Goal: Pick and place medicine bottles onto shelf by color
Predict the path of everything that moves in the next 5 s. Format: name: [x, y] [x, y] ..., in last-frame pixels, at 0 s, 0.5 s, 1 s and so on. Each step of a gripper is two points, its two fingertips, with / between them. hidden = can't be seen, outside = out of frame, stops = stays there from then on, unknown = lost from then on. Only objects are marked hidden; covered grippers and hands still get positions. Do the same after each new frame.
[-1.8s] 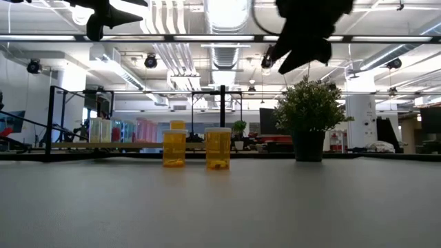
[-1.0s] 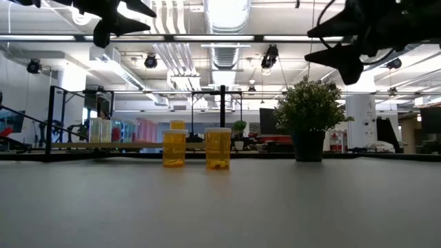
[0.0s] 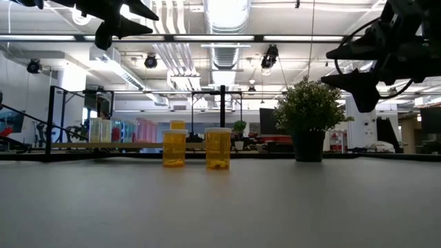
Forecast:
robot's left gripper: [152, 30]/[157, 20] [152, 30]/[158, 20] [153, 30]/[158, 20] [157, 38]/[163, 28] [177, 24]/[180, 11] [197, 25]/[199, 12] [197, 36]/[198, 26] [197, 42]/[199, 33] [184, 63]/[188, 58] [185, 85]/[187, 82] [177, 103]/[181, 103]

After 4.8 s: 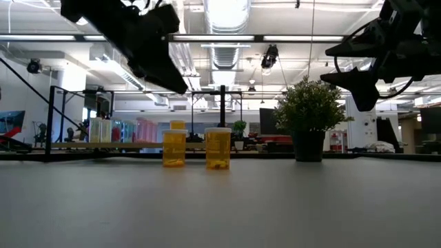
orange pill bottle with white cap: [174, 148] [174, 148] [174, 148] [174, 148] [172, 148] [171, 148] [173, 148] [179, 136] [187, 123] [192, 115] [192, 113]
robot's left gripper: [183, 90]/[186, 85] [175, 118]/[184, 118] [175, 125]/[185, 127] [172, 123]/[187, 124] [164, 133]/[179, 134] [166, 137]/[179, 138] [171, 140]/[179, 140] [176, 130]/[184, 129] [185, 116]/[194, 114] [188, 110]/[198, 107] [188, 109]/[198, 107]

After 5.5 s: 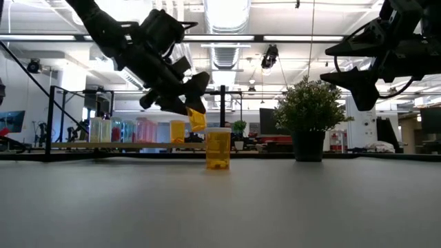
orange pill bottle with white cap: [195, 116] [190, 120] [186, 125] [183, 126] [180, 126] [178, 127] [176, 128] stops
robot's left gripper: [191, 112]/[202, 110] [192, 116]/[203, 114] [183, 121]/[194, 120] [176, 121]/[187, 121] [174, 122]/[185, 123] [172, 123]/[184, 124] [172, 124]/[183, 124] [168, 123]/[179, 125] [166, 124]/[177, 125] [169, 122]/[183, 123] [168, 112]/[182, 112]

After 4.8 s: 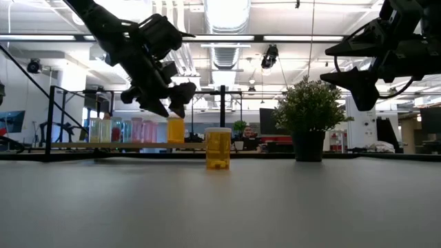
orange pill bottle with white cap: [218, 148] [218, 148] [218, 148] [218, 148] [218, 148] [216, 148] [212, 140] [190, 126] [163, 121] [172, 128] [170, 129]
robot's left gripper: [168, 115]/[182, 115] [169, 102]/[183, 100] [185, 69]/[200, 61] [211, 95]/[226, 84] [213, 128]/[231, 125] [211, 136]/[228, 134] [215, 136]/[223, 135] [170, 102]/[180, 100] [158, 116]/[170, 115] [166, 123]/[178, 122] [163, 125]/[176, 125]

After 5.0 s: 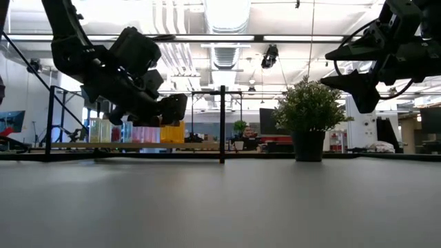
robot's left gripper: [163, 125]/[176, 125] [166, 108]/[181, 106] [151, 49]/[162, 45] [128, 47]/[136, 41] [124, 65]/[130, 58] [126, 71]/[132, 65] [128, 80]/[135, 75] [130, 92]/[137, 90] [131, 112]/[136, 115] [129, 112]/[134, 114] [124, 71]/[131, 65]
robot's right gripper: [320, 56]/[317, 77] [320, 56]/[317, 77] [320, 56]/[317, 77] [320, 56]/[317, 77] [320, 56]/[317, 77] [320, 56]/[317, 77] [320, 56]/[317, 77] [324, 57]/[319, 76] [329, 59]/[324, 79] [346, 12]/[336, 38] outside

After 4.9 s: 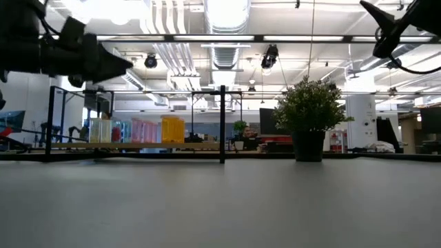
robot's left gripper: [126, 76]/[132, 71] [119, 59]/[125, 50] [113, 51]/[119, 41] [105, 44]/[111, 33] [106, 47]/[113, 36] [108, 49]/[115, 39] stops
robot's right gripper: outside/[358, 3] outside/[356, 8] [362, 3]/[359, 23] [365, 9]/[365, 27] [369, 12]/[371, 28] [360, 20]/[364, 36] [358, 24]/[362, 39] stops

